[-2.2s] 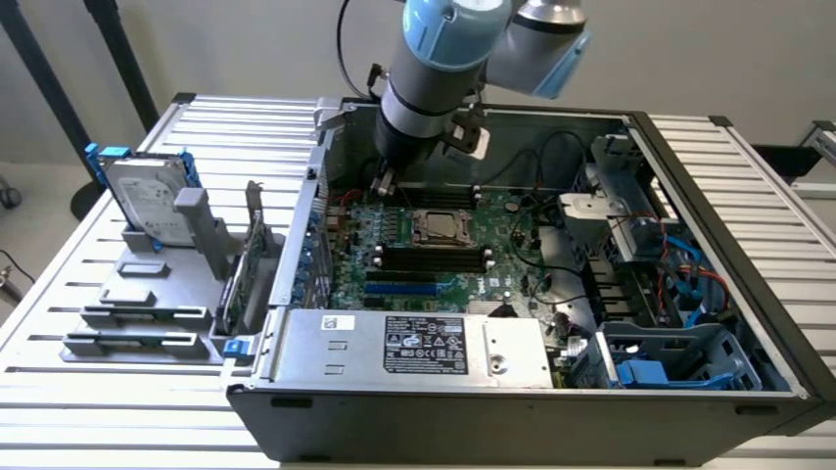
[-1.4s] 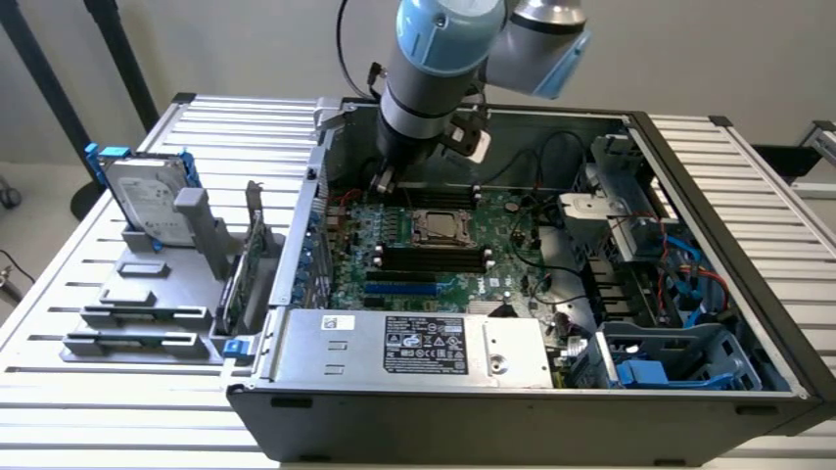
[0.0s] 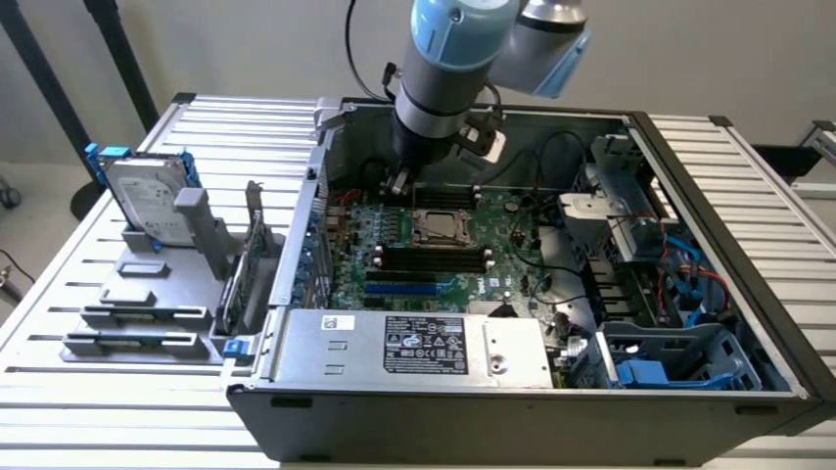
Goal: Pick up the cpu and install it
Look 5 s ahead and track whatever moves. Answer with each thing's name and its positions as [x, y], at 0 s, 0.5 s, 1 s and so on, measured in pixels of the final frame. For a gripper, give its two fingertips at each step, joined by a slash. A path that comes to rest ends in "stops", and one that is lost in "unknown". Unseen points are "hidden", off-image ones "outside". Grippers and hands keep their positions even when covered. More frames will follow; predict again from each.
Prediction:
metal CPU socket lever: [415, 192] [426, 194] [430, 195] [430, 195] [430, 195] [430, 195] [430, 195] [430, 195] stops
gripper: [405, 192]/[405, 192] [413, 193]/[413, 193] [415, 195]/[415, 195] [415, 197]/[415, 197] [416, 199]/[416, 199] [419, 201]/[419, 201] stops

